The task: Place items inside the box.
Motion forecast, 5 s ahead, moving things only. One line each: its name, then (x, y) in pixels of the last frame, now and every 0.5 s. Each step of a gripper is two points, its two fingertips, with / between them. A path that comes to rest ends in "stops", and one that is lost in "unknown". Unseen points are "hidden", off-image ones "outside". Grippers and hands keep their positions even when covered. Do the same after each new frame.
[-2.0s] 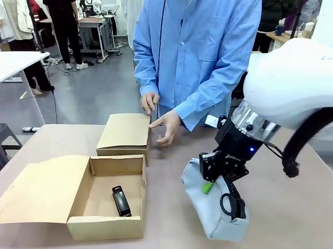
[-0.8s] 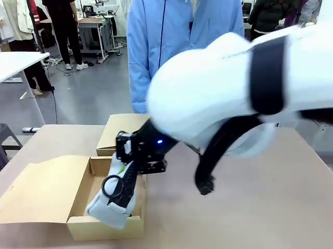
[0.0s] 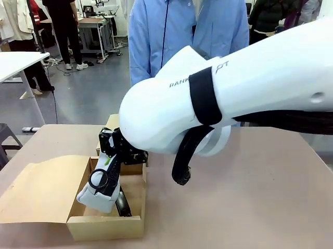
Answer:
grey zippered pencil case: (101, 182) (111, 188) (117, 192) (118, 192) (119, 190) stops
robot's right gripper: (109, 164)/(107, 163) (118, 175)/(117, 174) (124, 184)/(122, 183) (132, 188)/(113, 180) (135, 189)/(108, 179) (128, 185)/(101, 172) (157, 159)/(127, 141) (170, 159)/(139, 138) (200, 137)/(172, 110) outside outside

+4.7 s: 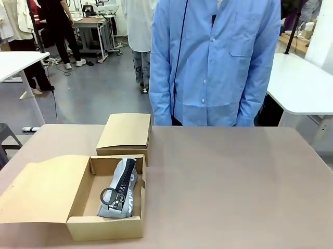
robot's left gripper: outside outside outside outside outside outside outside outside outside outside outside/(1, 199)

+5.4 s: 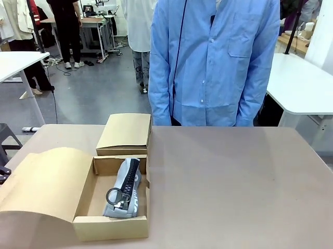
grey zippered pencil case: (124, 189) (127, 189) (127, 189) (127, 189) (127, 189) (127, 189) (127, 189) (127, 189) (127, 189) (132, 190) (135, 190)
cardboard box with hinged lid: (82, 192) (84, 192) (83, 187) (87, 183) (98, 184) (116, 190) (115, 190) (115, 190) (115, 191) stops
robot's left gripper: outside/(15, 188) outside/(20, 175) (16, 183)/(36, 154) (48, 174)/(65, 147) (91, 145)/(93, 127) (101, 147)/(106, 130) (100, 144)/(104, 127) (106, 142)/(109, 126) (117, 157)/(121, 140) (119, 177)/(125, 156) (121, 171)/(125, 151)

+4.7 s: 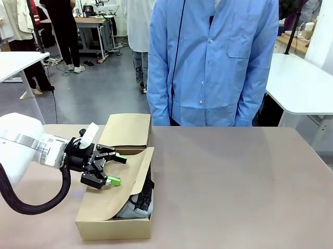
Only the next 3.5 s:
robot's left gripper: (120, 178)/(126, 157) (121, 160)/(123, 142) (104, 112)/(103, 107) (96, 106)/(94, 104) (96, 106)/(94, 104) (93, 102)/(93, 105) (67, 96)/(71, 114) (2, 122)/(17, 148)

